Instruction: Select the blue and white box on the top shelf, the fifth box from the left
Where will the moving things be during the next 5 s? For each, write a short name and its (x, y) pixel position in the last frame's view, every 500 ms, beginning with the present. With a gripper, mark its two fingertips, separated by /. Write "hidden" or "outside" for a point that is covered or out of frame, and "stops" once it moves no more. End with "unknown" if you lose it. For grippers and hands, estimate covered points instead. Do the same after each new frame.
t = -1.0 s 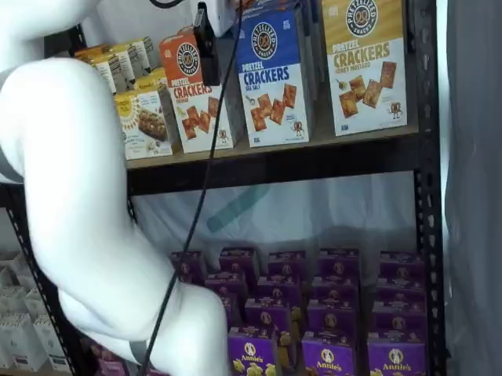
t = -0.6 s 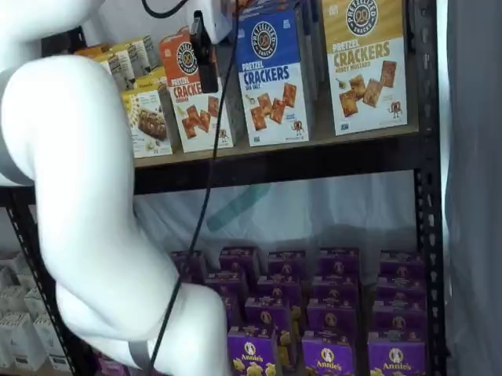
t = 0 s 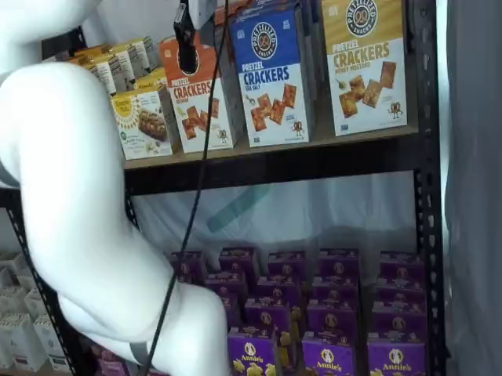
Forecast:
robot gripper: (188, 72)/(208, 44) (190, 49)/(209, 18) (203, 35)/(222, 5) (217, 36)/(233, 8) (231, 37)/(244, 11) (246, 38)/(256, 14) (251, 42)/(259, 22) (253, 49)/(260, 31) (254, 53)/(260, 37) (254, 54)/(260, 41) (253, 54)/(259, 42)

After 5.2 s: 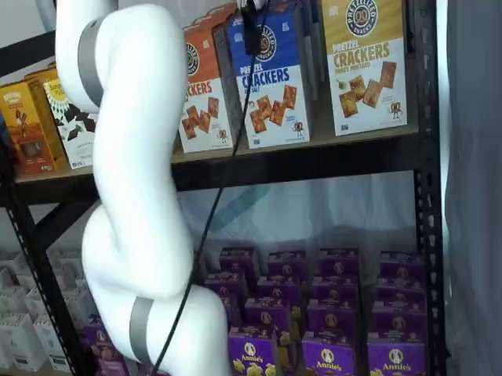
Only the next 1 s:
blue and white pretzel crackers box: (271, 79) (260, 78) (247, 89)
robot gripper: (253, 54)/(258, 43) (243, 49)/(250, 38) (228, 60)/(238, 48)

